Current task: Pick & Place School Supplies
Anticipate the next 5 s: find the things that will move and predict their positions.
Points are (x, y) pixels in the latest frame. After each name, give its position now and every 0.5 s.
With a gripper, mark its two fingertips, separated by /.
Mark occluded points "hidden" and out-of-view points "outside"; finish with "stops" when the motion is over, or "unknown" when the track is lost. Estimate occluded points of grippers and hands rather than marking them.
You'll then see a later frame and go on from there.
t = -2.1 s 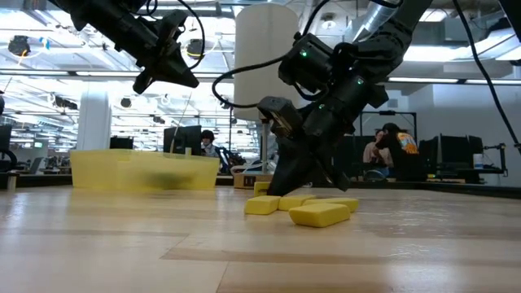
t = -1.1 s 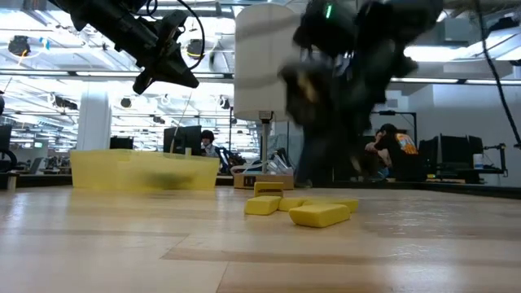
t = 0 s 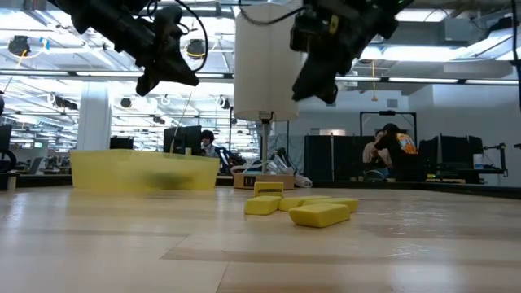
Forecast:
yellow eraser: (269, 190) (269, 190) (269, 190) (269, 190) (269, 190) (269, 190) (269, 190) (269, 190) (269, 190) (268, 190) (269, 147)
robot's left gripper: (198, 83)/(198, 83) (205, 73)/(207, 63) (261, 110)/(270, 98) (261, 143)/(273, 133) (258, 165)/(271, 157) (256, 175)/(270, 168) (256, 175)/(270, 168) (254, 185)/(269, 178) (254, 191)/(268, 185) (265, 199)/(270, 197) (269, 152)/(271, 150)
robot's right gripper: (294, 91)/(294, 99) (282, 31)/(281, 45) outside/(309, 6) outside outside outside outside/(321, 8) outside/(321, 7) outside/(321, 6) outside/(320, 5) outside

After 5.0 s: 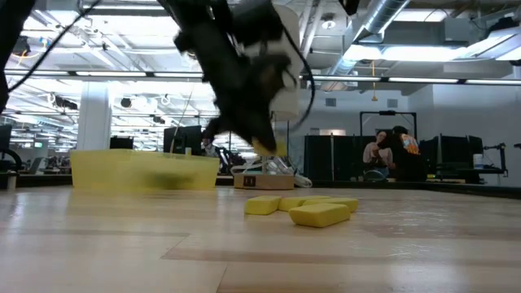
robot's left gripper: (269, 152)/(271, 150) (154, 31)/(155, 26) outside outside outside (163, 46)/(178, 18) (248, 119)/(264, 92) (259, 155)/(277, 129) (258, 175)/(276, 150) (262, 176)/(281, 154) (267, 175)/(286, 153)

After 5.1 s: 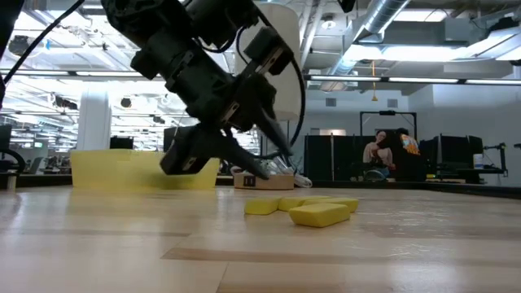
robot's left gripper: (270, 176)/(290, 155) (276, 195)/(297, 173) (277, 177)/(297, 155) (253, 193)/(273, 174) (249, 196)/(270, 177) (240, 212)/(262, 194) (228, 199)/(249, 181) (263, 174)/(283, 153) (260, 183)/(280, 163) (260, 200)/(281, 178) (246, 209)/(268, 188)

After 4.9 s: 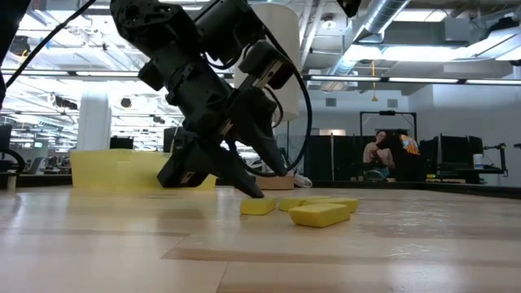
yellow eraser: (258, 205) (252, 203) (246, 200) (241, 198) (237, 198) (209, 153) (133, 18) hidden hidden hidden hidden
robot's left gripper: (248, 208)/(270, 188) (232, 216)/(254, 197) (216, 224)/(237, 206) (211, 227)/(228, 214) (211, 230)/(214, 228) (217, 186)/(220, 183) outside outside outside (202, 45)/(213, 26) (294, 137)/(303, 118)

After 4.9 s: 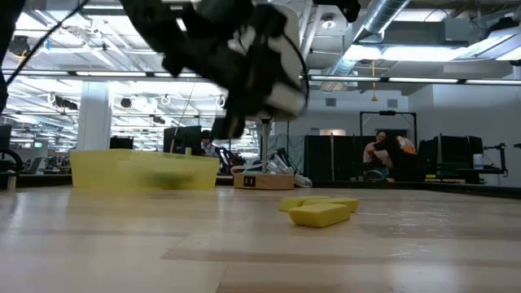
yellow eraser: (303, 203) (303, 203) (303, 203) (299, 201) (292, 199) (293, 199) (298, 200) (304, 202) stops
robot's left gripper: (297, 112)/(305, 94) (294, 151)/(306, 129) (311, 175)/(324, 155) (300, 195)/(313, 177) (270, 218)/(283, 203) (273, 216)/(284, 203) (281, 205)/(281, 205) (305, 171)/(316, 153) (300, 174)/(309, 160) (302, 182)/(312, 167) (303, 190)/(313, 174)

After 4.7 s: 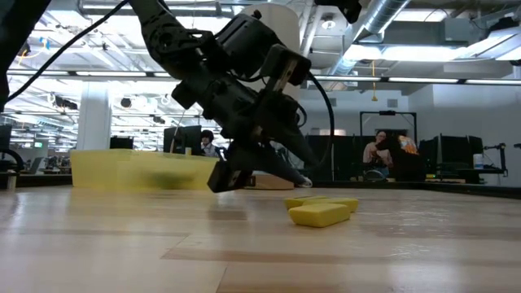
yellow eraser: (306, 203) (305, 203) (303, 202) (298, 199) (294, 197) (292, 197) (287, 201) (286, 202) (286, 202) (286, 202) (270, 195)
robot's left gripper: (304, 180)/(314, 164) (303, 193)/(313, 179) (277, 214)/(288, 201) (278, 215)/(288, 202) (278, 212)/(293, 194) (269, 202)/(283, 186) (282, 186)/(297, 169) (275, 191)/(289, 177) (290, 184)/(305, 168) (282, 202)/(297, 186) (266, 211)/(280, 197)

